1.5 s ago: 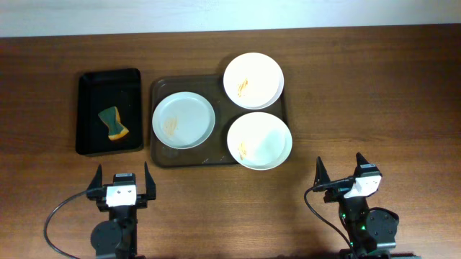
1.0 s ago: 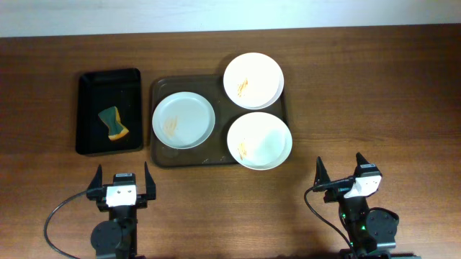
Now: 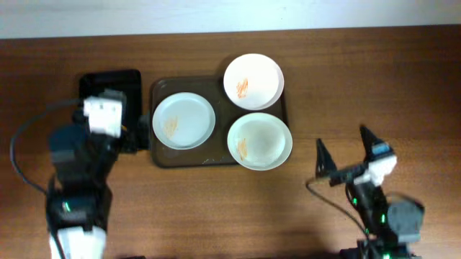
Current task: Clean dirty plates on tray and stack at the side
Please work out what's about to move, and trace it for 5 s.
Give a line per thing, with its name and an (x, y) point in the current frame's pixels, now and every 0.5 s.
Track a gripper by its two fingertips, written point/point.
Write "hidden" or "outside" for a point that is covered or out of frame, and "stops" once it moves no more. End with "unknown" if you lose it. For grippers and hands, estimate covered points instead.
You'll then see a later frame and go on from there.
green and yellow sponge: (113, 123) (113, 123) (113, 123) (114, 123) (123, 116) (136, 102) (161, 101) (164, 110) (169, 110) (179, 109) (175, 113)
robot's left gripper: (101, 101)/(145, 109) (118, 81)/(153, 84) (80, 91)/(118, 81) (95, 103)/(123, 95) (106, 128)/(124, 121) (118, 108)/(118, 108) (175, 122)/(176, 122) (163, 119)/(164, 119) (184, 107)/(184, 107) (193, 116)/(194, 116) (196, 128)/(197, 128)
robot's right gripper: (320, 137)/(360, 124) (280, 63)/(306, 61) (210, 111)/(221, 110) (213, 120)/(213, 120) stops

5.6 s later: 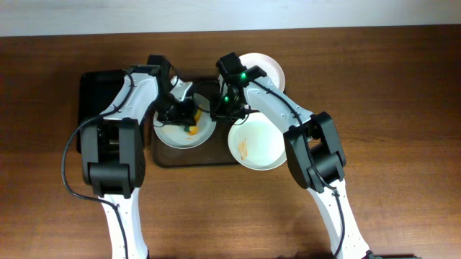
green and yellow sponge: (192, 121) (191, 127) (172, 117) (190, 106) (159, 96) (158, 94) (164, 93) (165, 93) (165, 92) (174, 93) (174, 93)
pale blue plate: (184, 120) (184, 121) (187, 115) (188, 114) (202, 105) (209, 97) (214, 88) (310, 76) (328, 108) stops
greenish white plate: (259, 141) (259, 141) (259, 141) (259, 141) (259, 141) (259, 141) (259, 141) (259, 141) (259, 141) (259, 141) (233, 135)
robot's left gripper: (193, 127)/(193, 127) (190, 130)/(190, 130) (171, 123)/(171, 123) (180, 109)/(180, 109) (158, 94)/(158, 94) (160, 93)/(160, 93) (164, 93)/(164, 93) (165, 92)/(165, 92) (165, 91)/(165, 91) (174, 91)/(174, 91) (174, 91)/(174, 91)
robot's right gripper: (214, 120)/(214, 120) (213, 120)/(213, 120) (215, 118)/(215, 118) (215, 118)/(215, 118) (232, 112)/(232, 112) (241, 89)/(242, 89) (233, 91)/(233, 90) (345, 81)/(345, 81) (349, 120)/(373, 135) (289, 147)/(298, 149) (273, 149)/(273, 149)

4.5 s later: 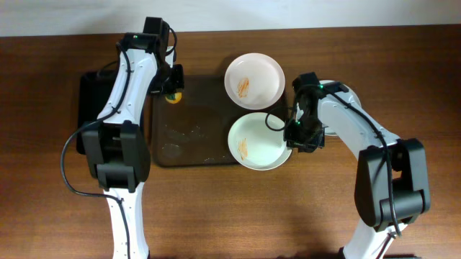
green and yellow sponge: (174, 93) (174, 93) (174, 93) (174, 93) (173, 101) (180, 114) (192, 127) (178, 115) (187, 118) (191, 132) (183, 126)
greenish white plate: (259, 141) (233, 135) (217, 132) (202, 126) (198, 123) (199, 122) (198, 122) (195, 123) stops
robot's left gripper: (174, 91)/(174, 91) (174, 91)/(174, 91) (174, 91)/(174, 91) (174, 91)/(174, 91) (174, 100)/(174, 100) (182, 114)/(182, 114) (198, 128)/(198, 128) (192, 134)/(192, 134) (172, 132)/(172, 132) (197, 111)/(197, 111) (170, 139)/(170, 139)
robot's right gripper: (289, 147)/(298, 149) (273, 149)/(273, 149) (244, 131)/(255, 133) (239, 131)/(239, 131) (218, 129)/(225, 130) (228, 122)/(228, 122) (228, 122)/(228, 122) (225, 123)/(225, 123) (224, 123)/(224, 123) (225, 123)/(225, 123) (221, 126)/(222, 126)

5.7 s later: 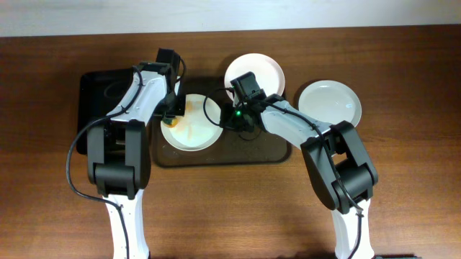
green and yellow sponge: (173, 116) (180, 114) (164, 95) (164, 95) (164, 95) (164, 95) (164, 94) (164, 93) (164, 92) (168, 92) (185, 97)
greenish white plate: (192, 122) (206, 120) (233, 100) (242, 77) (304, 94) (330, 101) stops
pinkish white plate: (254, 81) (254, 81) (254, 81) (254, 81) (254, 81) (254, 81) (235, 102) (218, 116) (211, 116) (205, 114) (209, 104)
robot's left gripper: (170, 118)/(170, 118) (175, 99)/(175, 99) (166, 99)/(166, 99) (166, 99)/(166, 99) (166, 99)/(166, 99) (166, 99)/(166, 98) (166, 98)/(166, 98) (166, 97)/(166, 97) (166, 95)/(166, 95) (166, 95)/(166, 95) (189, 100)/(189, 100)
robot's right gripper: (223, 123)/(223, 123) (229, 127)/(229, 127) (277, 98)/(278, 98) (270, 90)/(271, 90) (346, 93)/(347, 93) (336, 76)/(348, 84) (265, 111)/(269, 112) (234, 117)/(255, 111) (244, 121)/(244, 121) (227, 115)/(234, 114) (235, 116)/(236, 116)

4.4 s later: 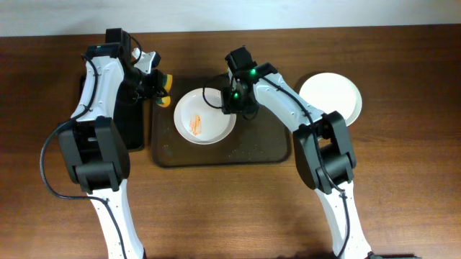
green and yellow sponge: (164, 91) (182, 96) (190, 98) (193, 97) (196, 101) (198, 106) (212, 99) (209, 97) (201, 97) (203, 100) (209, 105)
pinkish white plate: (205, 116) (209, 106) (211, 102) (213, 102) (212, 105) (211, 108) (209, 108) (208, 108) (207, 109) stops
robot's left gripper: (166, 95)/(166, 95) (183, 97)/(183, 97) (202, 108)/(202, 108) (194, 95)/(194, 95) (210, 116)/(210, 116) (190, 105)/(190, 105) (216, 102)/(216, 102) (192, 116)/(192, 116) (199, 95)/(199, 95) (215, 115)/(215, 115) (200, 120)/(200, 120)
robot's right gripper: (223, 110)/(236, 110) (235, 118)/(235, 118) (240, 111)/(240, 111) (241, 111)/(242, 111) (242, 115)/(242, 115) (239, 116)/(239, 116) (236, 116)/(237, 116) stops

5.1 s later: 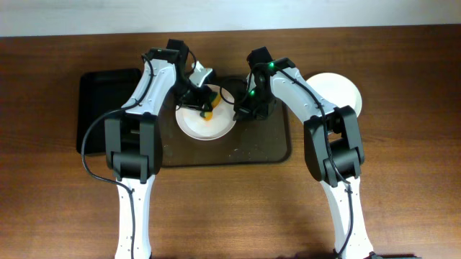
green and yellow sponge: (210, 106) (194, 92) (181, 83) (183, 97) (182, 97) (181, 97) (181, 96) (147, 88) (127, 110) (123, 117) (122, 117)
pinkish white plate: (206, 112) (208, 113) (211, 114) (224, 106) (235, 85) (247, 63) (323, 87) (329, 100) stops
robot's left gripper: (211, 112)/(211, 112) (190, 114)/(190, 114) (185, 89)/(185, 89) (185, 101)/(185, 101) (182, 101)/(182, 101) (182, 100)/(182, 100) (182, 100)/(182, 100) (153, 87)/(153, 87) (105, 115)/(119, 112) (59, 88)/(100, 71) (59, 88)/(100, 71)
robot's right gripper: (235, 119)/(235, 119) (234, 119)/(234, 119) (233, 111)/(237, 112) (281, 90)/(281, 90) (276, 68)/(276, 68) (273, 70)/(273, 70) (374, 102)/(374, 103) (346, 77)/(365, 87) (291, 81)/(316, 86) (312, 53)/(353, 57) (333, 63)/(382, 65)

